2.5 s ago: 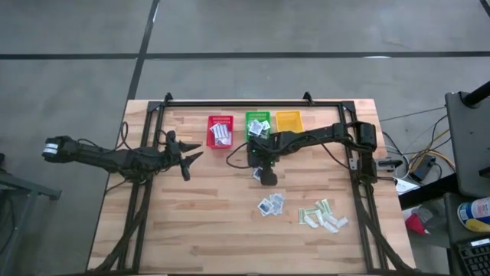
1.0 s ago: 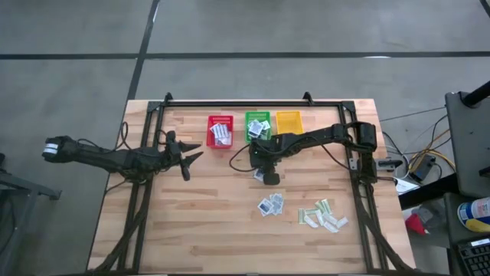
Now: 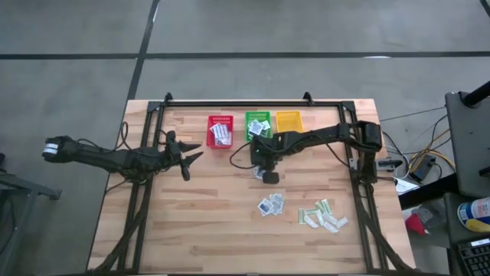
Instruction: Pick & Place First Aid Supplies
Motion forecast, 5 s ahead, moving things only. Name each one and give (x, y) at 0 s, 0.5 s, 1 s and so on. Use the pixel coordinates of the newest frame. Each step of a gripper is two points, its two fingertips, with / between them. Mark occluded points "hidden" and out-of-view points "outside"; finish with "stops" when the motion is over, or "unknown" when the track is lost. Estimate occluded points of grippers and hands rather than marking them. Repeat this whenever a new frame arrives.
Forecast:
robot's right gripper: (260, 168)/(260, 168) (258, 169)/(258, 169) (259, 174)/(259, 174) (257, 174)/(257, 174) (258, 177)/(257, 173) (257, 177)/(256, 174) (255, 177)/(255, 175) (257, 178)/(256, 175) (256, 175)/(256, 175) (256, 173)/(256, 173) (250, 168)/(250, 168)

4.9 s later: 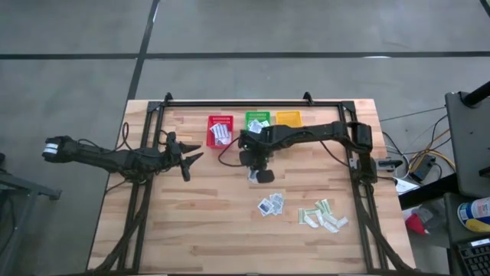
blue and white wipe packet: (253, 176) (258, 159) (261, 141) (255, 130) (255, 130) (255, 130) hidden (255, 130) stops
robot's right gripper: (251, 170)/(251, 170) (257, 154)/(257, 154) (258, 128)/(258, 128) (256, 121)/(256, 121) (255, 122)/(255, 121) (258, 137)/(256, 131) (256, 170)/(253, 165) (261, 176)/(258, 172) (260, 175)/(258, 171) (260, 174)/(259, 174) (257, 172)/(257, 172)

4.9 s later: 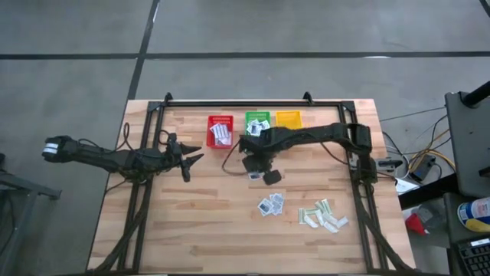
blue and white wipe packet: (254, 176) (256, 169) (257, 151) (254, 131) (253, 130) (253, 126) (253, 125) hidden hidden hidden (253, 125)
robot's right gripper: (257, 171)/(257, 171) (262, 165)/(262, 165) (257, 145)/(257, 145) (255, 122)/(255, 122) (259, 124)/(259, 124) (256, 122)/(255, 118) (261, 127)/(260, 122) (252, 139)/(252, 138) (260, 160)/(260, 160) (275, 172)/(275, 172) (284, 176)/(284, 176)

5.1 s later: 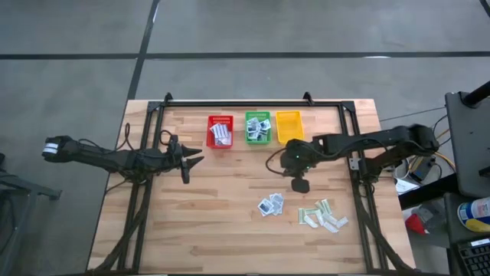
robot's right gripper: (284, 176)/(284, 176) (278, 192)/(277, 189) (270, 200)/(266, 194) (264, 201)/(261, 196) (266, 205)/(263, 200) (266, 203)/(264, 199) (266, 201)/(264, 199) (265, 198)/(265, 198) (265, 192)/(265, 192) (266, 184)/(266, 184) (266, 185)/(266, 184)

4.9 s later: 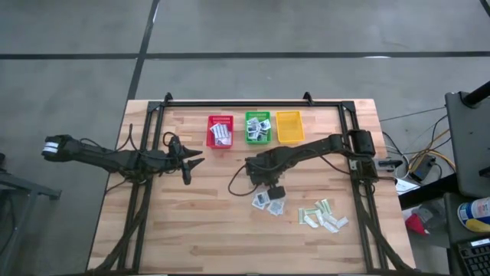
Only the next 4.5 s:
blue and white wipe packet: (263, 198) (263, 198) (263, 198) (263, 198) (261, 195) (262, 190) hidden (255, 131) stops
robot's right gripper: (266, 182)/(266, 182) (267, 187)/(265, 182) (264, 195)/(261, 189) (265, 194)/(263, 189) (264, 191)/(264, 191) (264, 186)/(264, 186) (258, 149)/(258, 149) (262, 123)/(262, 123) (259, 127)/(259, 127) (260, 129)/(260, 123)

